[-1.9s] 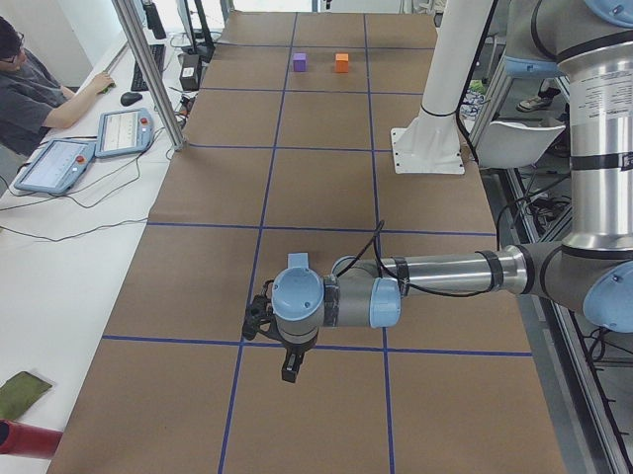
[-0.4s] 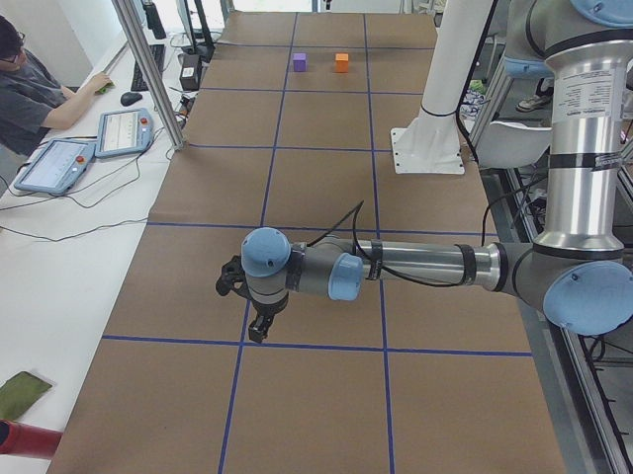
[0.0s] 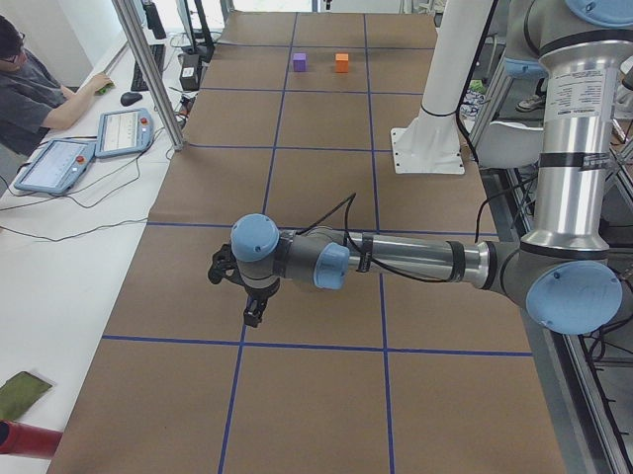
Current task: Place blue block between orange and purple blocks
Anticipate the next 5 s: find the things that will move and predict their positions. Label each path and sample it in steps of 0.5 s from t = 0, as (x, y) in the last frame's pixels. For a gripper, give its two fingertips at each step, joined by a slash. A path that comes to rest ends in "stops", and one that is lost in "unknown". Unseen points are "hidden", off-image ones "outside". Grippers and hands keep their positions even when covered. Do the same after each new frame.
light blue block: hidden hidden (298, 267) (298, 267) (298, 267) (296, 260) (295, 251) (304, 211) (312, 171) (318, 145) (320, 146)
robot's left gripper: (258, 314)/(272, 282) (270, 295)/(282, 265) (286, 274)/(290, 247) (294, 273)/(295, 248) (299, 276)/(301, 252) (301, 277)/(303, 256) (298, 261)/(300, 247) (295, 218)/(297, 206) (317, 169)/(317, 159) (322, 150)/(322, 142) (325, 152)/(325, 140)

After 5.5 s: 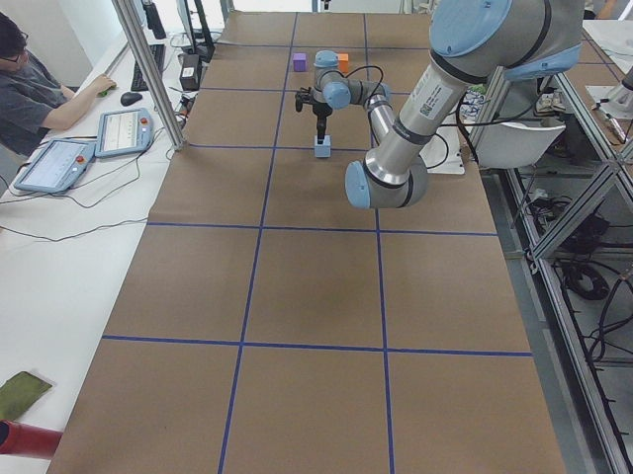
light blue block: (322, 146) hidden hidden hidden hidden (322, 146) (322, 146) (322, 146) (318, 133) (311, 114) (305, 95)
robot's left gripper: (319, 144)/(320, 129) (308, 155)/(313, 140) (284, 195)/(296, 177) (257, 261)/(275, 239) (259, 343)/(279, 311) (273, 377)/(292, 342) (274, 379)/(292, 343) (274, 378)/(292, 342) (276, 379)/(294, 343) stops
robot's right gripper: (325, 12)/(321, 5) (320, 16)/(317, 9) (311, 29)/(310, 24) (310, 57)/(311, 52) (314, 95)/(316, 85) (313, 132)/(314, 118) (318, 145)/(319, 130) (322, 150)/(322, 136) (325, 154)/(325, 140) (319, 147)/(320, 138) (307, 102)/(307, 95)

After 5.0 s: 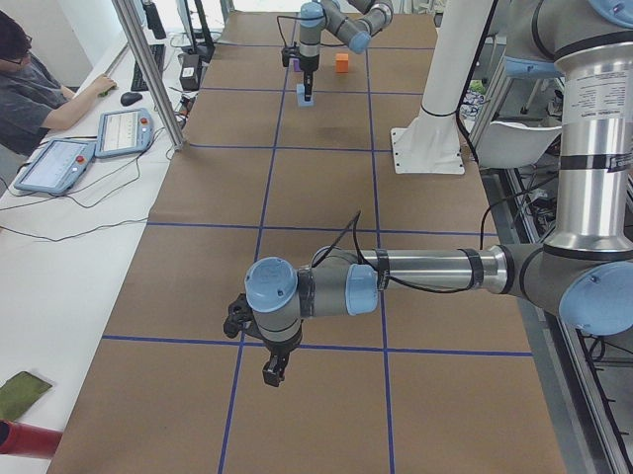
light blue block: (305, 95) (308, 78) (311, 61) (314, 52) (320, 63) stops
robot's left gripper: (280, 377)/(295, 340) (281, 372)/(292, 333) (280, 369)/(291, 331) (280, 368)/(290, 330) (281, 367)/(291, 329) (281, 367)/(291, 329) (281, 366)/(291, 328) (281, 365)/(291, 327) (281, 364)/(291, 327) (280, 358)/(291, 321) (284, 356)/(295, 319)
robot's right gripper: (307, 102)/(307, 94) (306, 54)/(305, 48) (314, 47)/(315, 41) (315, 60)/(316, 56) (321, 69)/(322, 64) (322, 67)/(323, 59) (322, 45)/(321, 37) (326, 10)/(323, 1) stops

